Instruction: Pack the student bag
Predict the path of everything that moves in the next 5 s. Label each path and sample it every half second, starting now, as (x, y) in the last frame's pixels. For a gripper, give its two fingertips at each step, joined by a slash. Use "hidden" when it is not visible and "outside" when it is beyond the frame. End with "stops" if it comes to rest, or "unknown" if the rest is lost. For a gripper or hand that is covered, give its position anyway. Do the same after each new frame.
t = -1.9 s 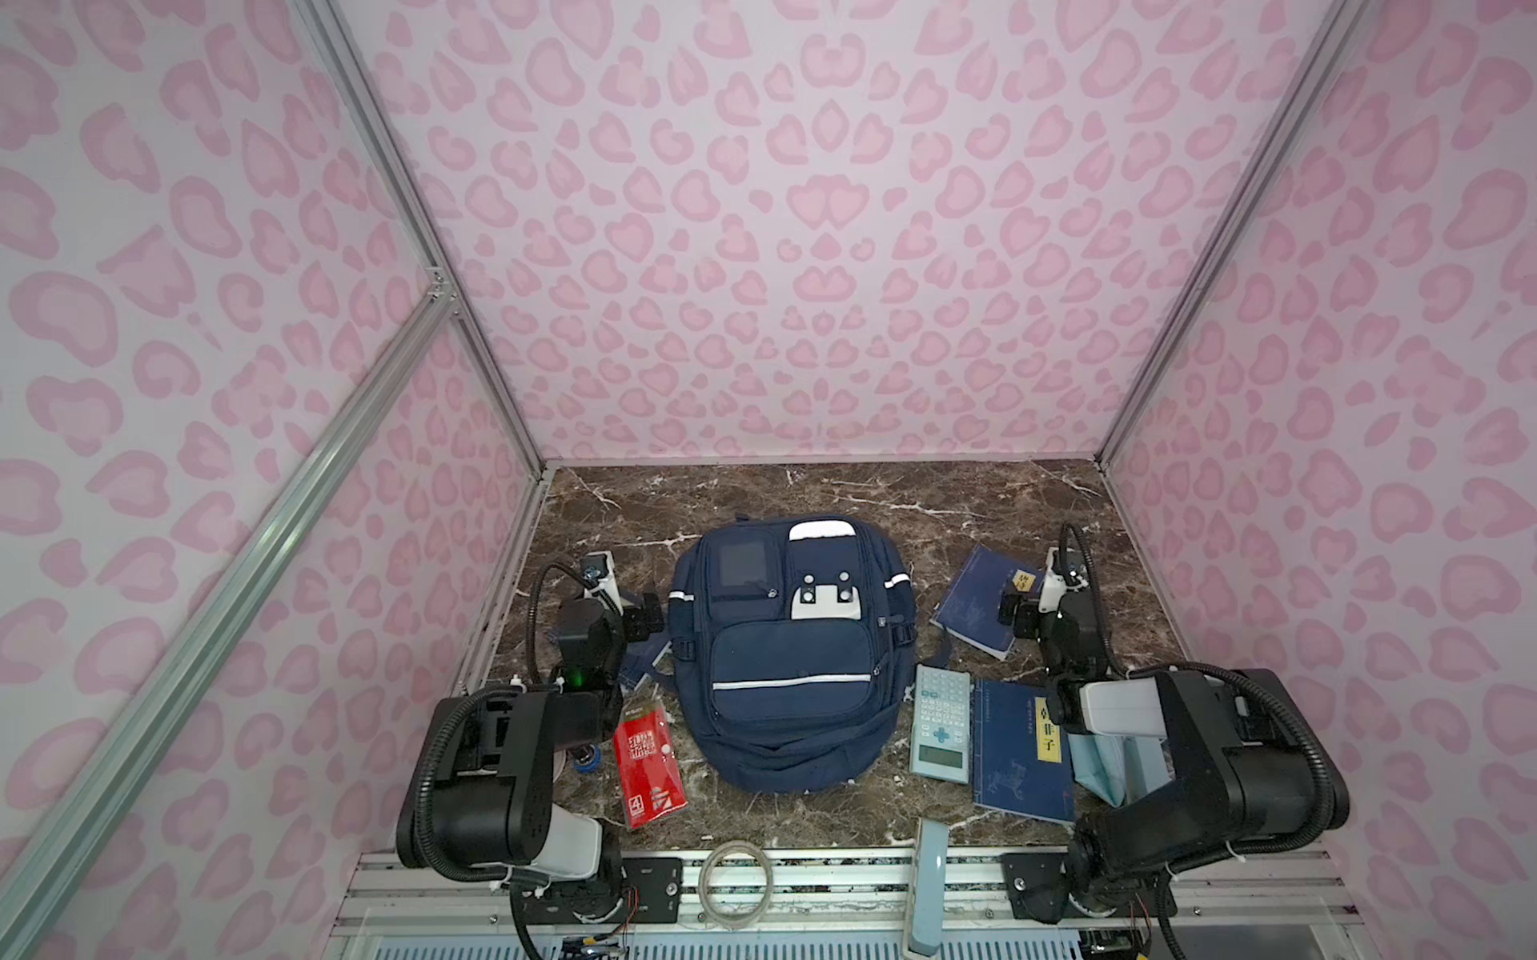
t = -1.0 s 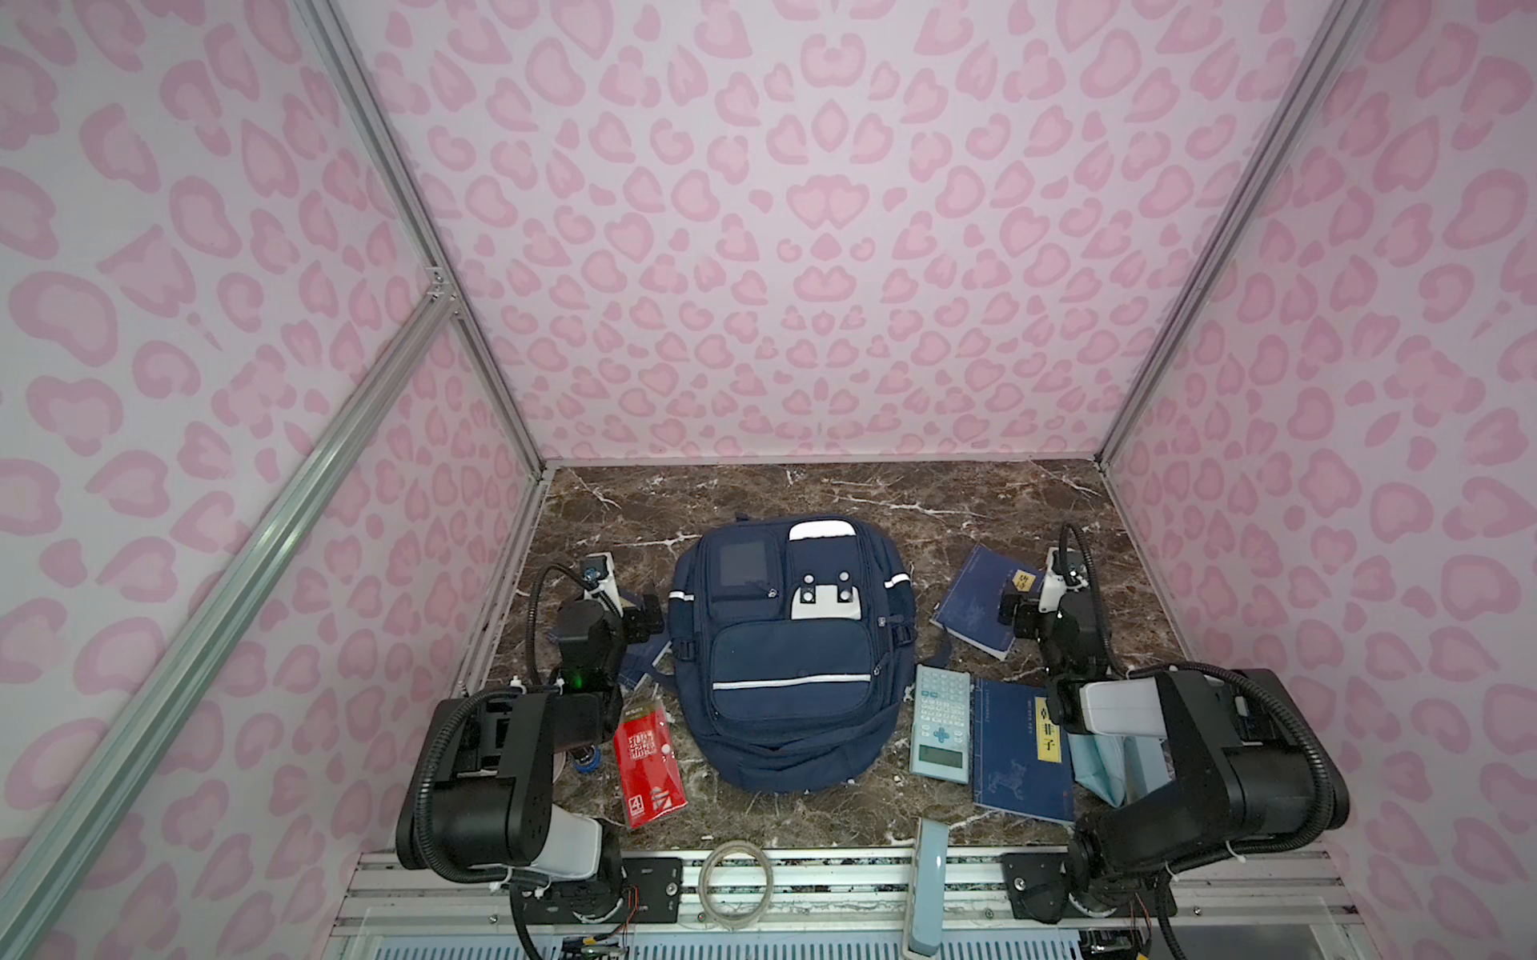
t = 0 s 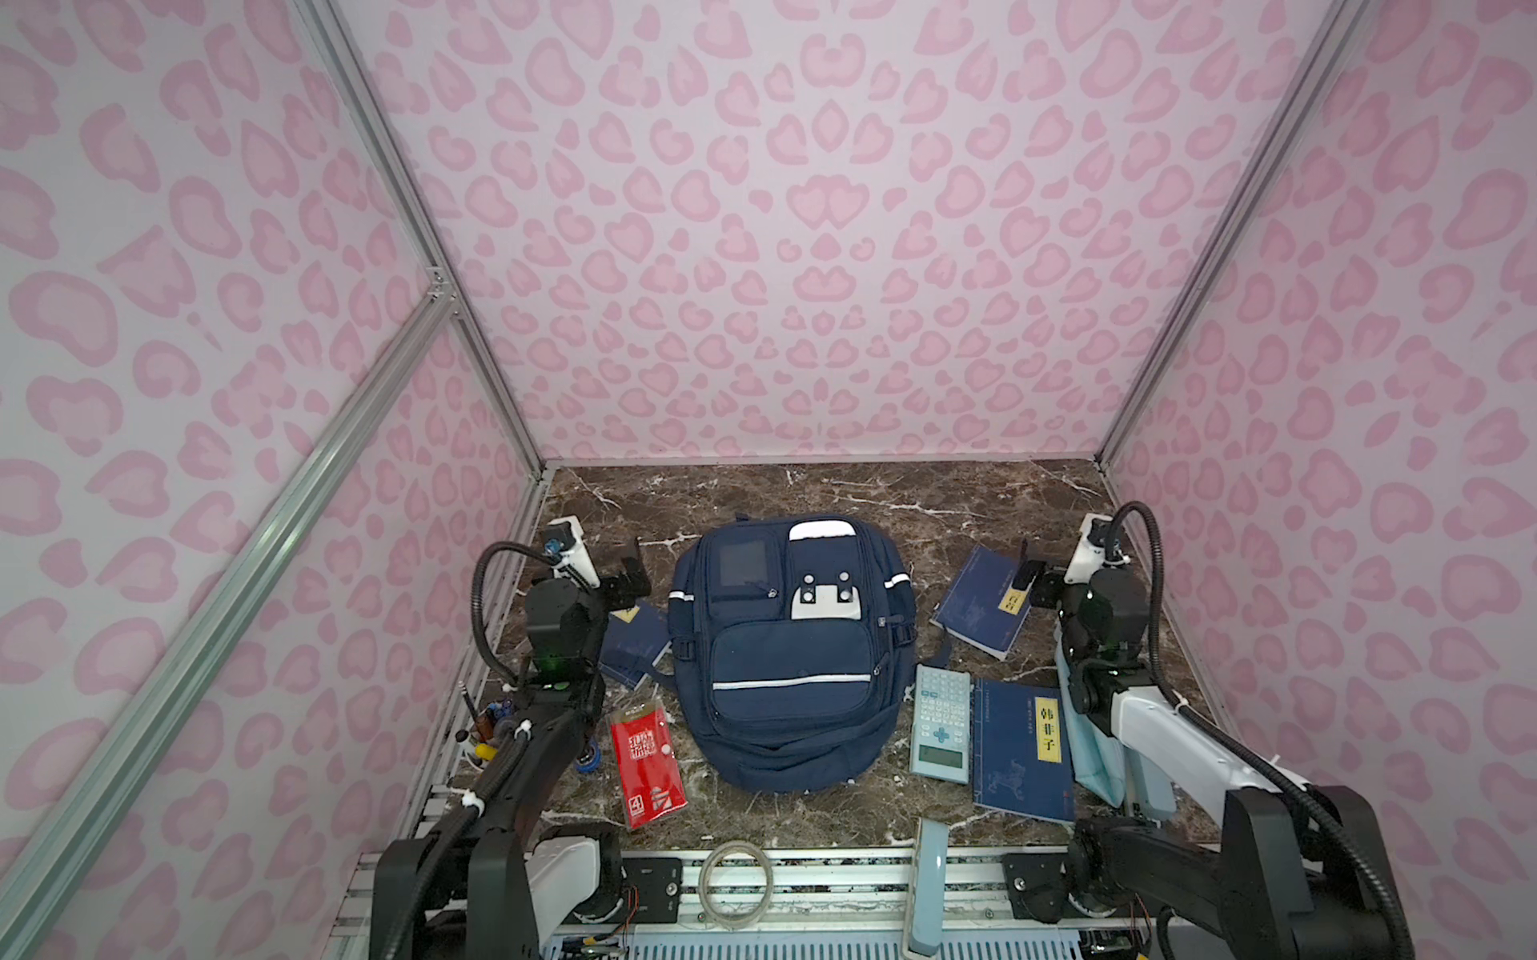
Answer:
navy blue backpack: (790, 650) (790, 650) (807, 632) (814, 608) (820, 583) (824, 565) (824, 559) (818, 560) (804, 562) stops
left gripper: (576, 547)/(636, 547) (681, 607)/(710, 616) (757, 625)/(767, 639) (768, 640)/(778, 654) (779, 656)/(788, 668) (768, 648)/(778, 662) (747, 632)/(760, 654) (768, 647)/(785, 674) (802, 656)/(815, 673) (836, 665)/(845, 672) (814, 662)/(821, 671)
right gripper: (1023, 550)/(1081, 550) (945, 568)/(968, 575) (915, 569)/(918, 581) (918, 571)/(920, 583) (921, 573)/(923, 585) (914, 586)/(917, 598) (893, 612)/(898, 625) (876, 622)/(881, 636) (862, 617)/(867, 630) stops

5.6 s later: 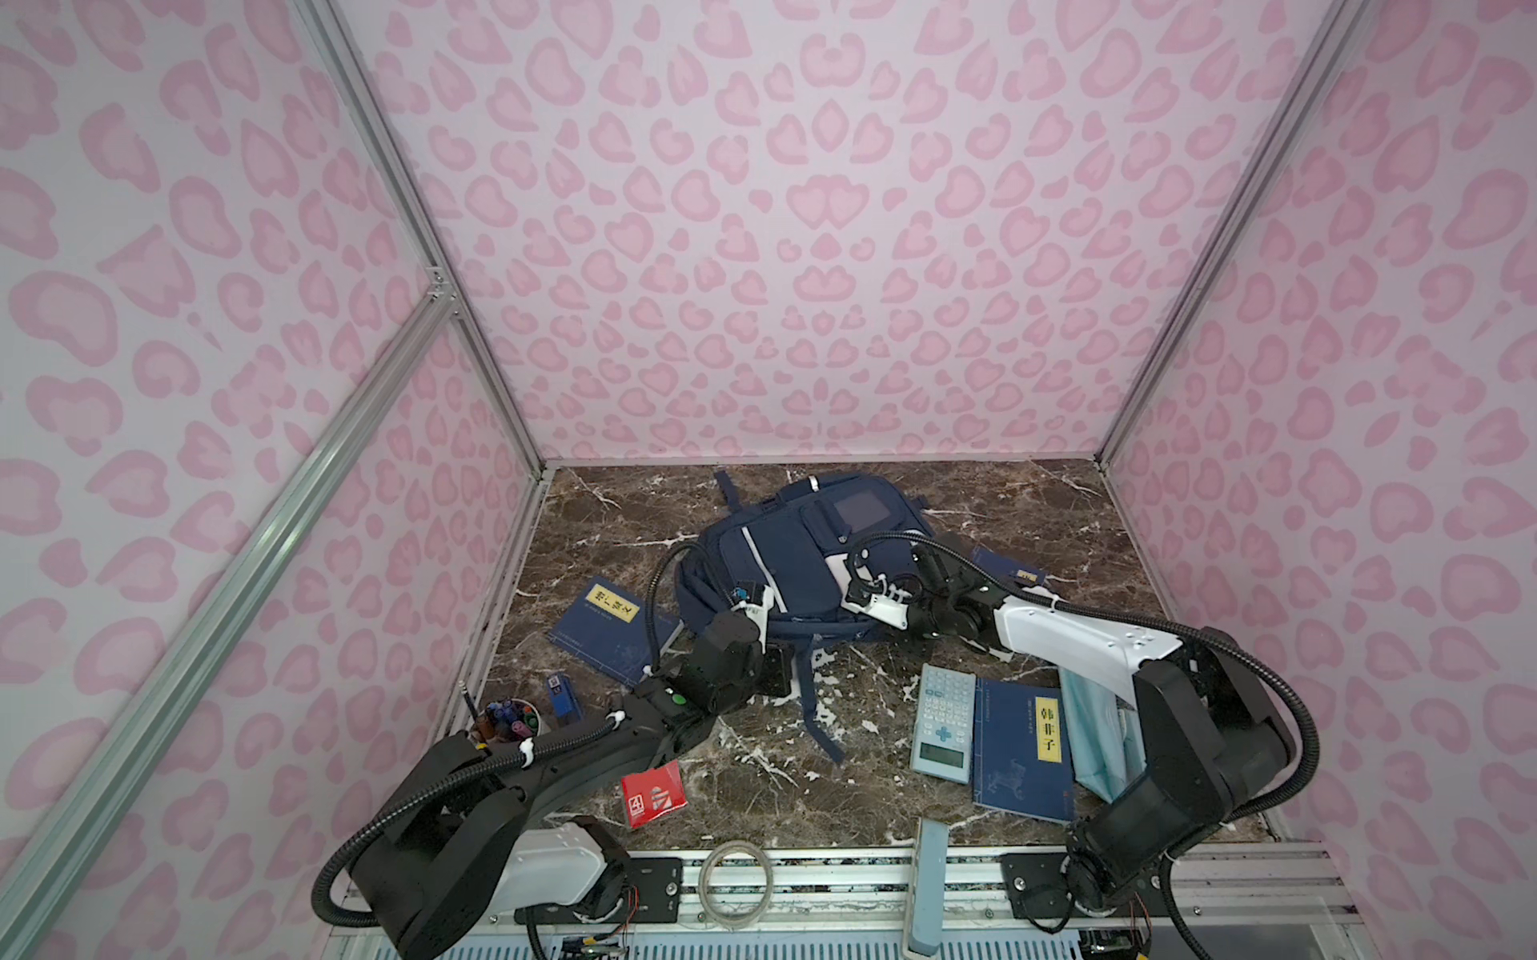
navy blue backpack: (802, 559) (809, 569) (819, 571) (819, 571) (814, 571) (814, 571) (809, 574) (806, 573) (816, 571) (833, 569) (840, 569)
left gripper: (788, 658)/(792, 670) (814, 677)/(821, 686) (800, 684)/(804, 694) (826, 679)/(836, 686) (826, 682)/(836, 689) (831, 689)/(841, 696) (845, 680)/(856, 690) (820, 669)/(829, 679) (798, 667)/(802, 679) (800, 667)/(804, 679) (774, 656)/(779, 666)
right gripper: (867, 612)/(869, 624) (869, 624)/(872, 636) (831, 638)/(833, 650) (843, 634)/(845, 646) (845, 626)/(848, 638) (845, 624)/(848, 636) (845, 624)/(847, 636) (843, 624)/(846, 636) (844, 629)/(847, 641) (838, 665)/(841, 677) (832, 658)/(834, 670)

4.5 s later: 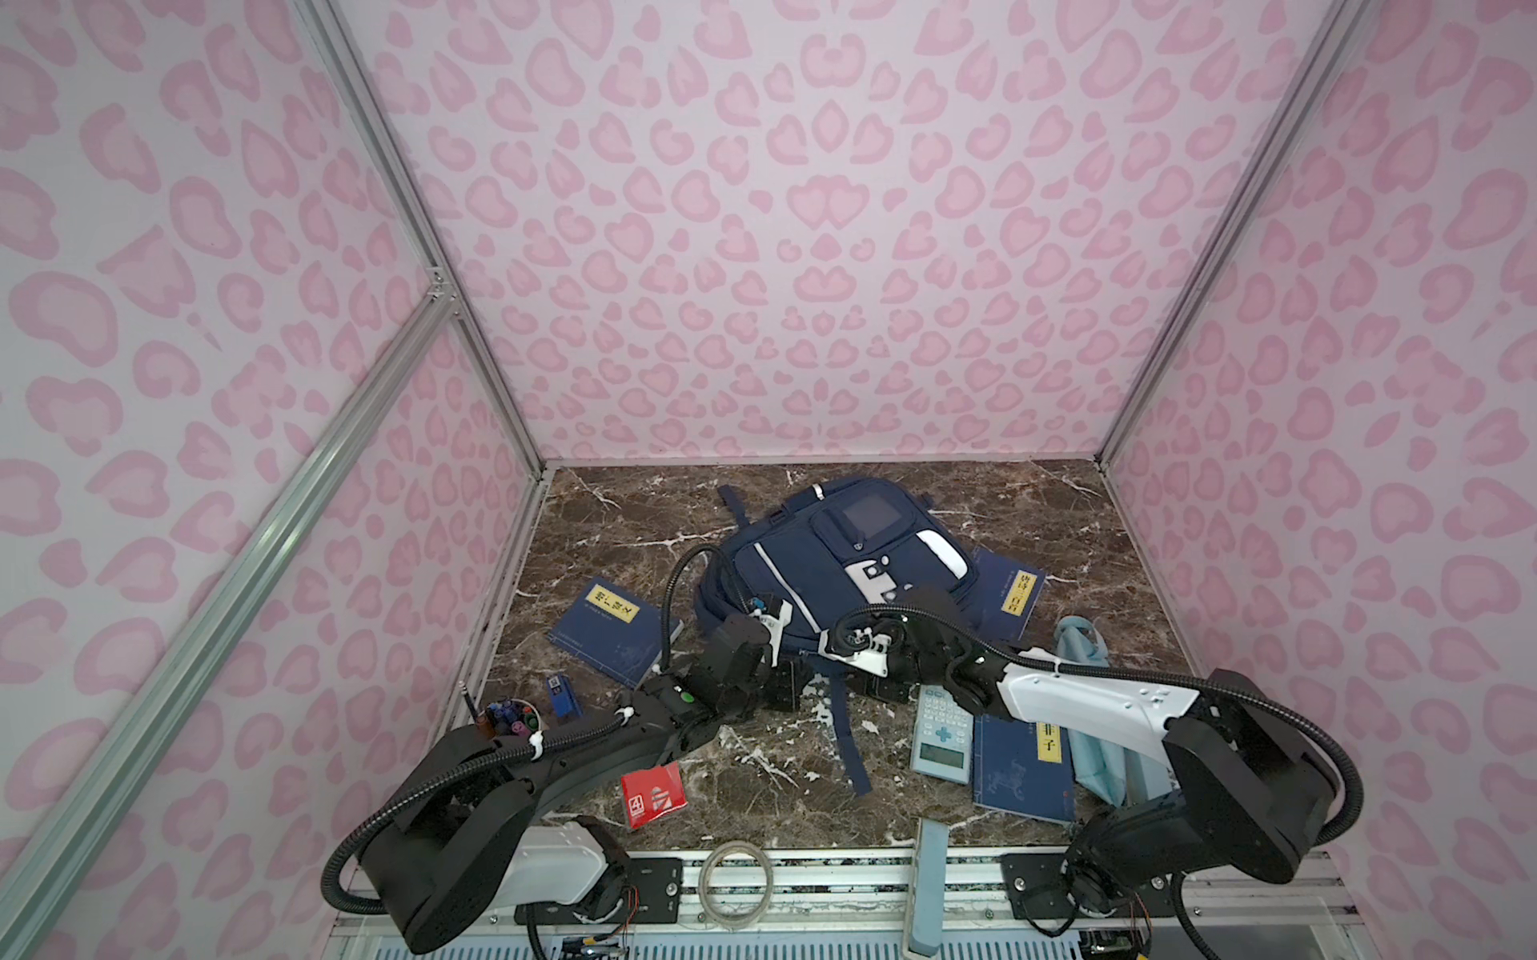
left gripper: (800, 667)/(804, 679) (774, 656)/(779, 666) (764, 661)/(769, 671) (790, 681)/(795, 691) (790, 675)/(795, 684) (756, 661)/(761, 671) (792, 667)/(797, 676) (775, 666)/(780, 675) (748, 638)/(753, 648) (718, 593)/(723, 605) (760, 619)/(765, 629)
right gripper: (838, 665)/(841, 677) (832, 658)/(834, 670) (863, 637)/(865, 649) (868, 644)/(871, 656) (854, 657)/(856, 669) (879, 635)/(882, 647) (837, 674)/(839, 686) (827, 672)/(829, 684) (842, 667)/(844, 679) (872, 662)/(874, 674) (810, 654)/(810, 666)

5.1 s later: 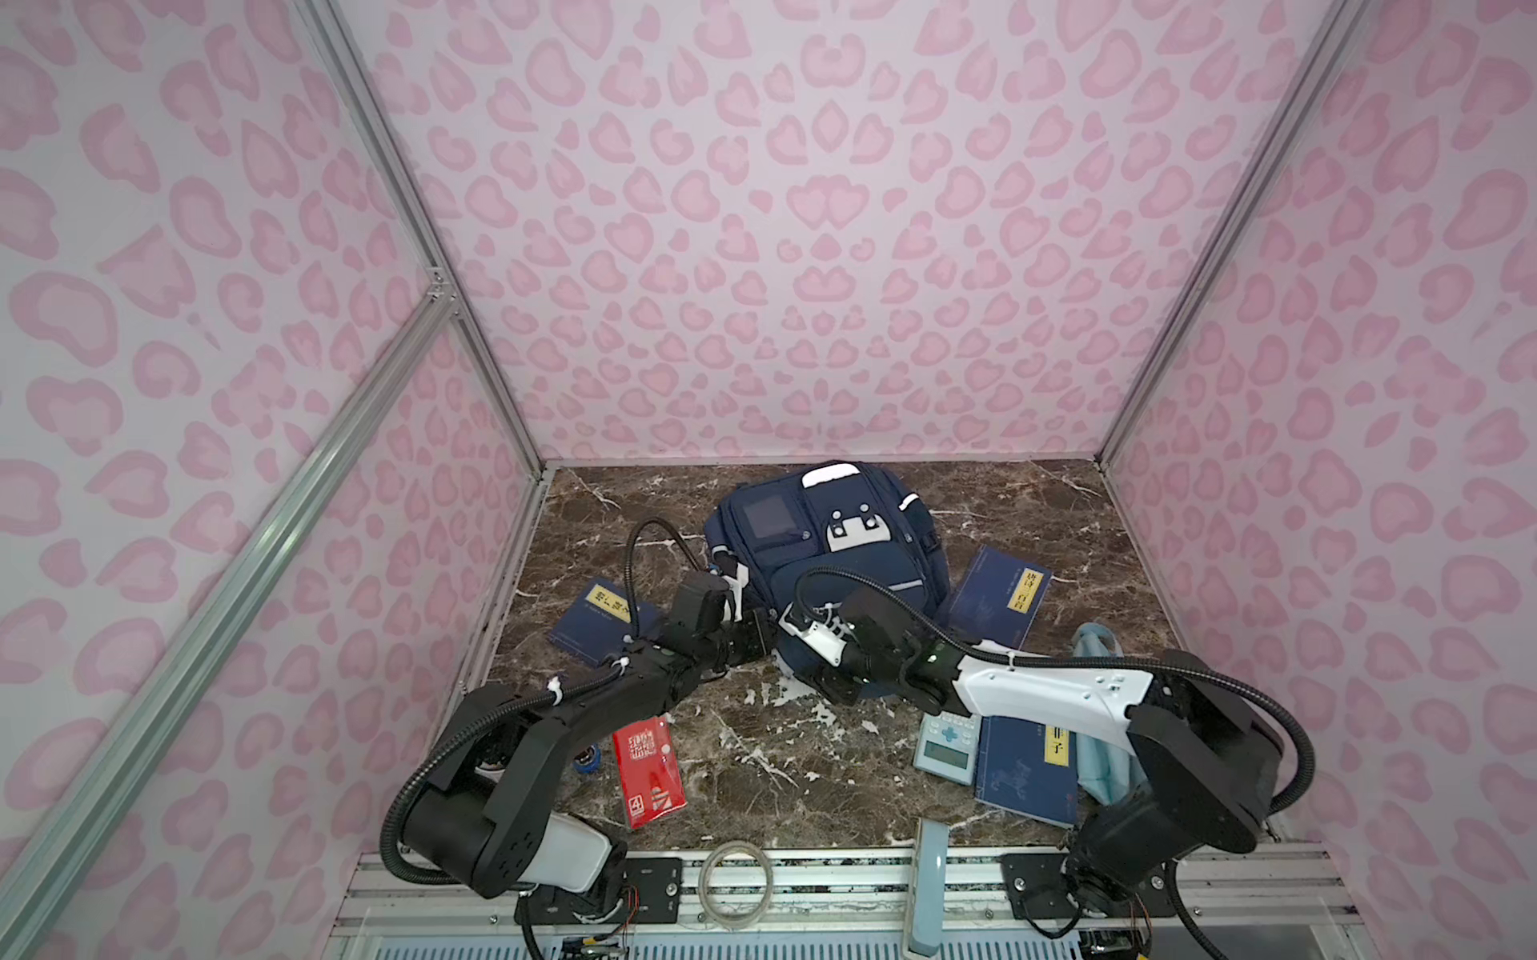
blue book with yellow label: (615, 631) (615, 631) (615, 631) (615, 631) (615, 631) (616, 630) (620, 627) (631, 615) (635, 619) (642, 615) (655, 592)
left gripper: (768, 624)/(773, 634) (759, 629)/(764, 638) (753, 621)/(758, 630) (734, 587)/(741, 602) (682, 600)/(693, 620) (639, 612)/(652, 635) (610, 618)/(624, 641) (619, 609)/(634, 631) (625, 614)/(639, 635) (633, 612)/(645, 633) (647, 596)/(655, 612)
right gripper: (797, 653)/(797, 665) (785, 653)/(783, 665) (785, 651)/(783, 663) (785, 647)/(783, 659) (774, 630)/(773, 648) (714, 610)/(723, 631) (660, 593)/(676, 616) (668, 595)/(683, 615) (669, 595)/(682, 613) (673, 588)/(683, 604) (686, 572)/(691, 583)

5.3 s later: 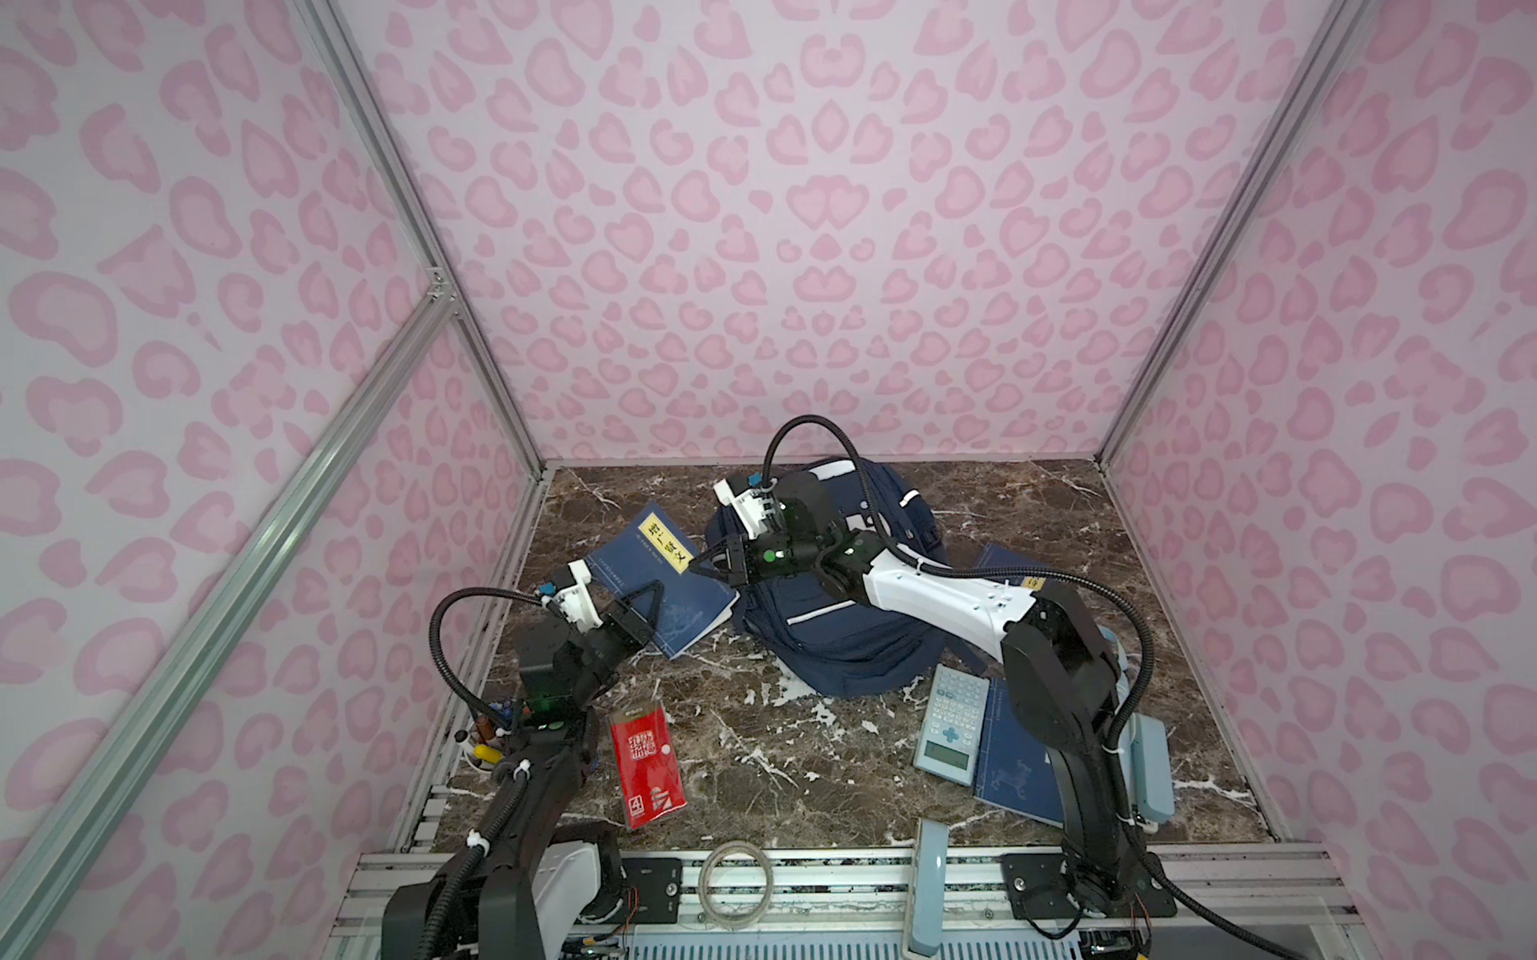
navy blue backpack: (829, 571) (829, 571) (828, 571) (825, 569) (822, 567) (790, 578) (777, 584) (797, 593) (789, 593) (765, 590) (750, 587)
blue book with yellow label: (663, 578) (729, 581) (809, 595) (867, 616) (925, 637) (936, 640) (913, 630) (857, 610) hidden hidden hidden
left gripper: (656, 586)/(660, 600) (720, 585)/(719, 598) (794, 594)/(789, 606) (825, 599)/(821, 611) (857, 605)/(852, 617) (835, 583)/(833, 595) (818, 553)/(818, 565) (821, 547)/(821, 559) (802, 549)/(802, 561) (793, 561)/(793, 575) (862, 560)/(859, 585)
right gripper: (694, 562)/(696, 571) (750, 576)/(753, 586) (826, 595)/(828, 605) (883, 618)/(885, 628) (940, 641)/(943, 651) (947, 640)/(949, 650) (924, 629)/(926, 639) (867, 600)/(869, 610) (840, 593)/(842, 604) (853, 593)/(857, 614) (952, 585)/(957, 610)

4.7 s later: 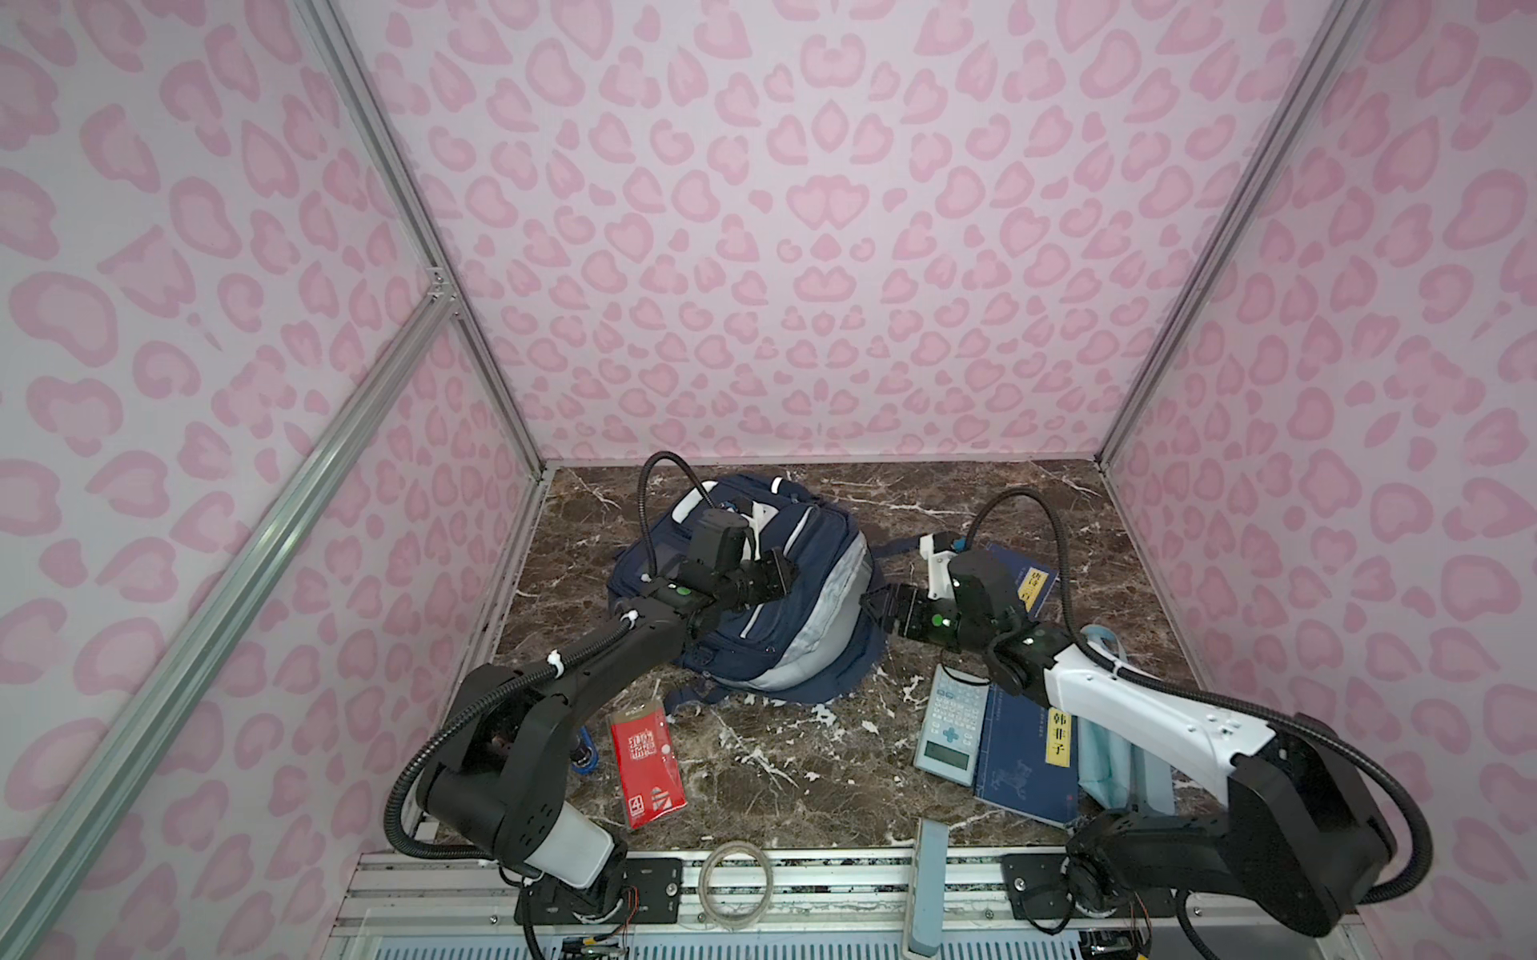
blue book with yellow label: (1002, 598) (1002, 598) (1002, 598) (999, 597) (989, 595) (975, 589) (958, 569) (937, 544) (925, 550) (927, 562) (933, 594)
left gripper: (792, 569)/(792, 583) (908, 554)/(903, 586) (963, 572)/(960, 602) (971, 585)/(969, 607) (970, 588)/(968, 606) (960, 584)/(957, 598) (952, 573)/(949, 585) (932, 553)/(930, 563) (922, 556)/(920, 567) (891, 559)/(881, 588) (864, 610)/(855, 635)
right gripper: (869, 595)/(874, 622) (1006, 578)/(1011, 602) (1020, 584)/(1022, 605) (1018, 586)/(1021, 605) (1016, 586)/(1019, 601) (1007, 575)/(1012, 587) (992, 566)/(996, 576) (962, 547)/(964, 554) (957, 547)/(959, 554) (958, 552)/(961, 562) (962, 584)/(964, 592)

